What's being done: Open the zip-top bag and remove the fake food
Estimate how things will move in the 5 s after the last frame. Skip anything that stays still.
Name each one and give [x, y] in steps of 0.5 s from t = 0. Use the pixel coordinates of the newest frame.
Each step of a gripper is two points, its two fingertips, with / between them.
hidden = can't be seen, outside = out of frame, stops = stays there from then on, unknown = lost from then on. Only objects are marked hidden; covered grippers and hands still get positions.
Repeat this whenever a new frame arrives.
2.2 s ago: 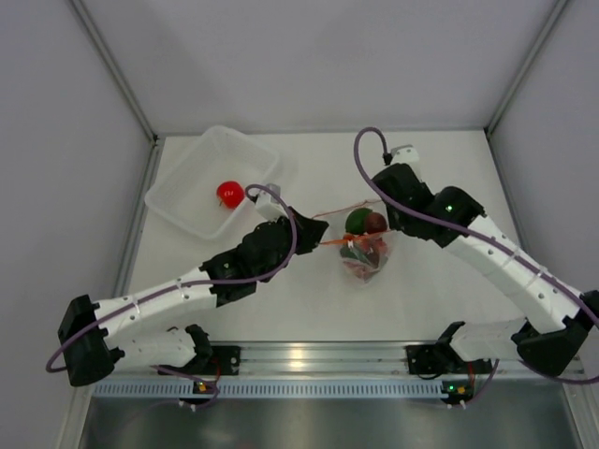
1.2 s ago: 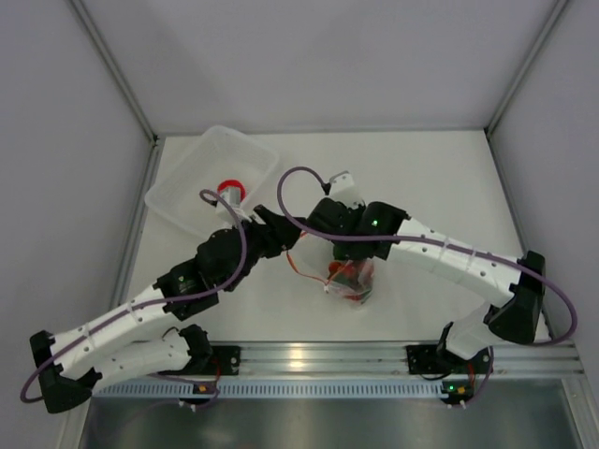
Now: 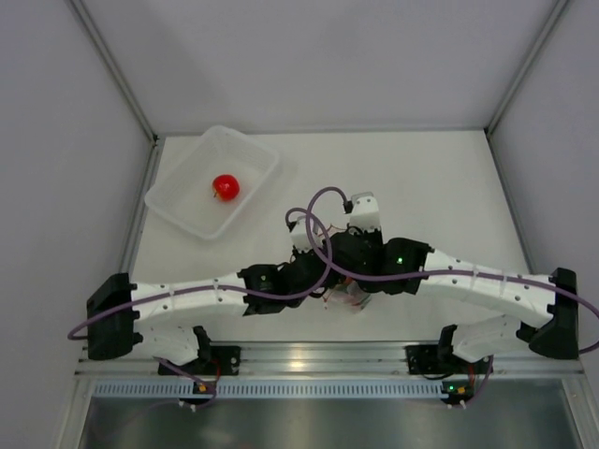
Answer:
clear zip-top bag with orange seal: [344, 271] [358, 272] [369, 273] [374, 270] [381, 267] [387, 265] [386, 265] [377, 269] [375, 274] [372, 275] [369, 273]
red berry bunch with green leaves: [349, 286] [360, 287] [369, 288] [372, 287] [377, 285] [380, 283] [380, 283] [374, 288] [376, 294] stops
robot's left gripper: [331, 263]/[347, 262] [348, 254]/[367, 253] [374, 255]/[393, 257] [377, 255]/[399, 261] [382, 252]/[403, 260] [387, 255]/[410, 265] [387, 257]/[406, 264] [380, 258]/[398, 266] [375, 271]/[392, 282] [364, 258]/[383, 267] [357, 245]/[377, 249]
robot's right gripper: [360, 243]/[360, 243] [388, 254]/[388, 254] [405, 257]/[406, 257] [406, 259]/[407, 259] [420, 263]/[421, 263] [430, 267]/[430, 267] [429, 268]/[430, 268] [404, 260]/[404, 259] [397, 237]/[398, 237] [387, 238]/[388, 238] [379, 242]/[380, 242]

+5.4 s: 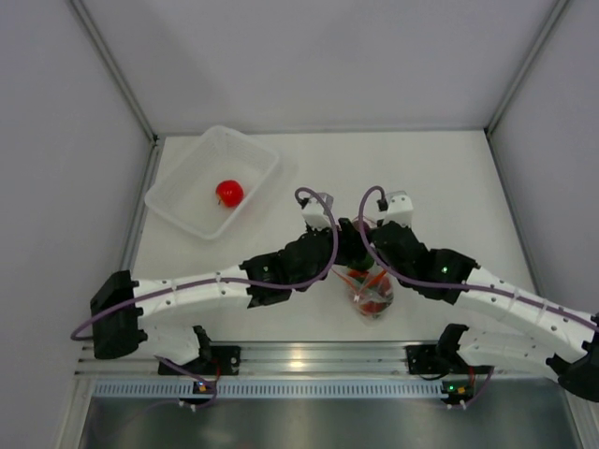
clear zip-top bag with orange seal: [367, 271] [363, 267] [361, 264] [361, 263] [361, 263] [355, 262] [346, 253] [351, 249] [372, 255] [380, 265] [354, 262]
dark purple fake plum: [360, 230] [338, 219] hidden hidden [214, 179] [229, 162] [237, 161] stops
red berry bunch with green leaves: [371, 292] [371, 290] [372, 284] [371, 283] [369, 281] [361, 272] [348, 261] [354, 263] [375, 271] [388, 281] [362, 279]
green fake avocado: [362, 259] [361, 258] [365, 251] [364, 249] [360, 248] [348, 241] [338, 227] [351, 231] [375, 239] hidden hidden
robot's left gripper: [351, 235]/[371, 236] [325, 218]/[344, 218] [232, 178]/[248, 167] [197, 180]/[209, 166] [198, 186]/[217, 164] [226, 174]/[248, 156] [290, 200]/[294, 200] [345, 242]/[349, 243] [357, 257]/[362, 257] [338, 246]/[339, 246] [293, 241]/[293, 241]
robot's right gripper: [381, 239]/[381, 239] [381, 238]/[382, 238] [385, 235]/[385, 235] [383, 234]/[384, 234] [381, 235]/[382, 235] [369, 236]/[370, 235] [356, 222]/[356, 222] [362, 221]/[362, 221] [391, 225]/[391, 225] [385, 237]/[386, 237] [344, 238]/[344, 238]

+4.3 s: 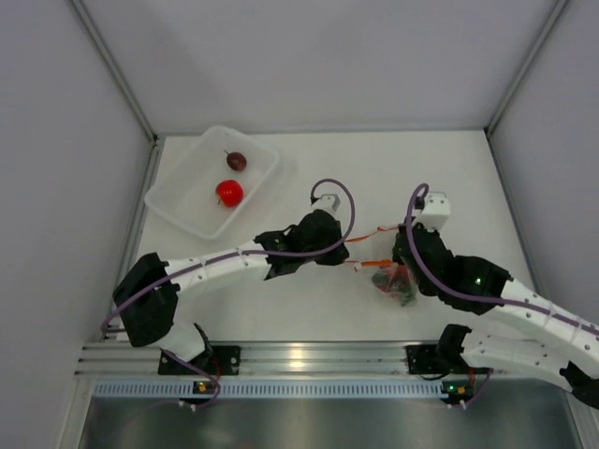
clear zip-top bag with orange seal: [386, 265] [368, 265] [326, 256] [320, 258] [328, 254] [335, 256] [342, 258] [348, 260] [351, 261] [351, 267] [351, 269]
red berry bunch with green leaves: [394, 282] [375, 281] [336, 275] [331, 274] [334, 259] hidden hidden hidden hidden [348, 258] [345, 260]
robot's left gripper: [346, 254]/[347, 254] [313, 247]/[313, 247] [279, 236]/[282, 235] [313, 240]/[325, 241] [315, 261]/[327, 261] [324, 269]/[342, 269] [337, 277]/[354, 276] [344, 279]/[362, 278] [356, 279]/[358, 279] [350, 276]/[350, 276] [344, 273]/[345, 273]
robot's right gripper: [398, 233]/[399, 233] [359, 238]/[359, 238] [326, 230]/[326, 230] [328, 224]/[328, 224] [332, 219]/[332, 219] [345, 230]/[346, 230] [353, 232]/[353, 232] [355, 230]/[356, 230] [356, 230]/[357, 230] [351, 237]/[352, 237] [347, 243]/[348, 243]

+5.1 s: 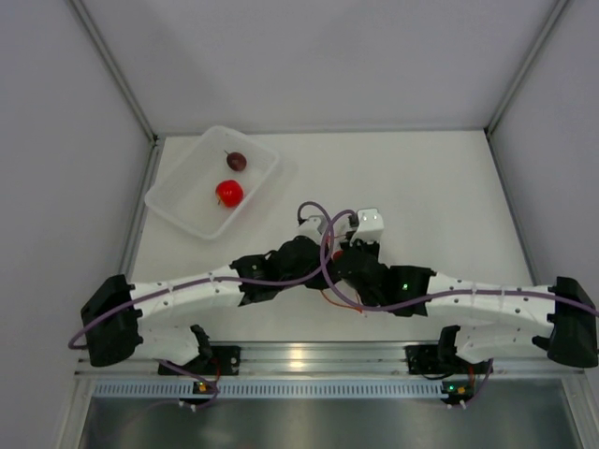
clear zip-top bag with orange seal: [352, 268] [350, 264] [344, 259] [344, 251] [356, 256] [358, 258] [358, 259] [352, 263] [347, 266] [333, 261] [328, 256]
red berry bunch with green leaves: [344, 260] [339, 263] [332, 255] [308, 224] [258, 173] [210, 169] [209, 185] stops
green fake avocado: hidden hidden hidden [354, 225] [356, 225] [357, 228] [358, 236] [349, 246] [343, 249] [321, 260] [312, 261]
robot's left gripper: [341, 276]/[341, 276] [330, 281]/[330, 281] [314, 278]/[315, 278] [290, 247]/[291, 247] [251, 200]/[251, 200] [207, 182]/[208, 182] [200, 196]/[217, 182] [208, 183]/[231, 165] [280, 207]/[303, 206] [307, 231]/[326, 240] [322, 240]/[330, 242]
robot's right gripper: [348, 241]/[349, 241] [350, 238]/[351, 238] [358, 235]/[358, 235] [358, 235]/[358, 235] [357, 235]/[358, 235] [357, 234]/[358, 234] [357, 235]/[357, 235] [348, 239]/[348, 239] [335, 247]/[335, 247] [321, 242]/[321, 242] [322, 238]/[323, 238]

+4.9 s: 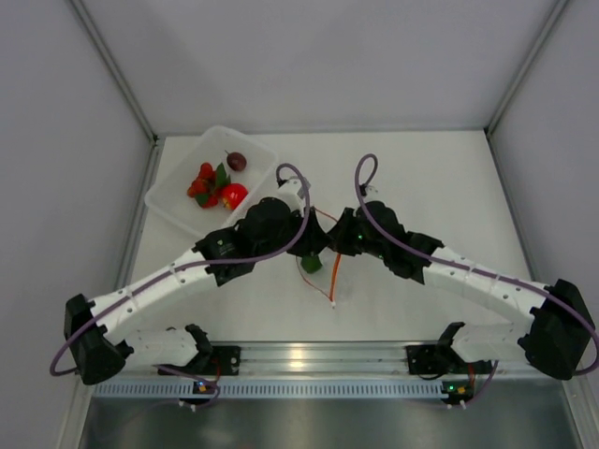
clear zip-top bag with orange seal: [328, 256] [333, 254] [342, 251] [341, 254] [326, 260] [327, 260] [333, 260] [340, 259] [352, 257] [338, 267] [338, 272]
green fake avocado: [312, 261] hidden hidden hidden [319, 258] [321, 255] [324, 252] hidden hidden [328, 263] [329, 261]
robot's left gripper: [320, 238]/[330, 240] [323, 253]/[325, 254] [316, 244]/[317, 244] [316, 233]/[316, 233] [307, 224]/[307, 224] [323, 246]/[326, 247] [322, 246]/[333, 252] [327, 240]/[340, 249] [335, 247]/[336, 248] [322, 234]/[322, 234] [334, 249]/[336, 251]
robot's right gripper: [321, 239]/[321, 239] [338, 237]/[338, 237] [354, 239]/[354, 239] [350, 246]/[350, 246] [329, 258]/[330, 258] [341, 250]/[341, 250] [343, 253]/[343, 253] [345, 253]/[345, 253] [358, 254]/[359, 254] [350, 263]/[350, 263] [358, 266]/[358, 267]

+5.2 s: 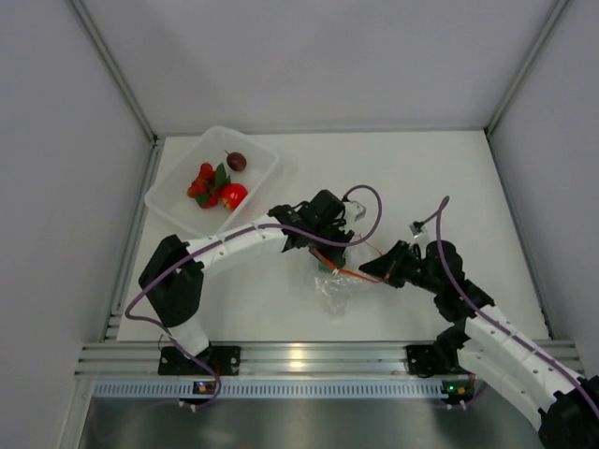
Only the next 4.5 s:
clear zip-top bag with orange seal: [343, 273] [349, 273] [358, 272] [366, 269] [363, 268] [346, 270] [339, 272] [344, 273] [348, 274] [350, 274]
green fake avocado: [330, 260] hidden hidden [382, 251] [371, 252] [339, 264] hidden hidden hidden hidden
robot's left gripper: [333, 258]/[339, 263] [337, 251]/[348, 260] [346, 248]/[364, 263] [360, 248]/[376, 263] [342, 240]/[358, 253] [330, 240]/[347, 254] [328, 248]/[344, 263] [328, 257]/[346, 272] [333, 251]/[353, 265] [336, 252]/[355, 265]

